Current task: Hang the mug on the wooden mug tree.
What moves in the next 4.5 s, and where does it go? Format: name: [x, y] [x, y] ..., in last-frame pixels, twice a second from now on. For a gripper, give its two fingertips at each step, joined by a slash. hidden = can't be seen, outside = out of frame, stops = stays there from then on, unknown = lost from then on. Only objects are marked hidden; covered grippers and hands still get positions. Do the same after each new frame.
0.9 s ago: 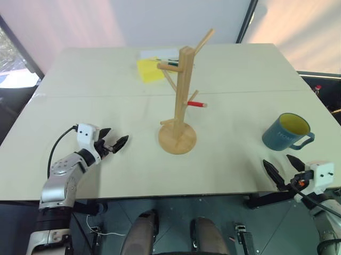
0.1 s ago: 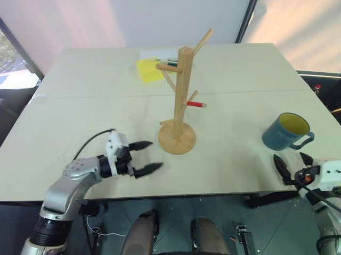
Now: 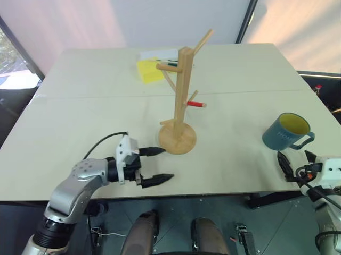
blue mug with yellow-green interior: [287, 132] [286, 131] [284, 129] [265, 128] [222, 126] [207, 131] [202, 130] [196, 126] stops
left gripper: [166, 150]/[174, 175] [172, 150]/[180, 176] [174, 148]/[183, 175] [165, 141]/[175, 166] [144, 128]/[156, 148] [139, 120]/[151, 141] [139, 116]/[151, 138] [142, 114]/[154, 137] [142, 114]/[155, 137] [138, 114]/[151, 133]
right gripper: [278, 151]/[305, 151] [288, 146]/[316, 148] [293, 140]/[316, 142] [277, 130]/[284, 127] [233, 111]/[235, 107] [216, 110]/[218, 106] [210, 108]/[211, 104] [208, 106]/[212, 97] [215, 107]/[225, 88] [229, 109]/[242, 89]

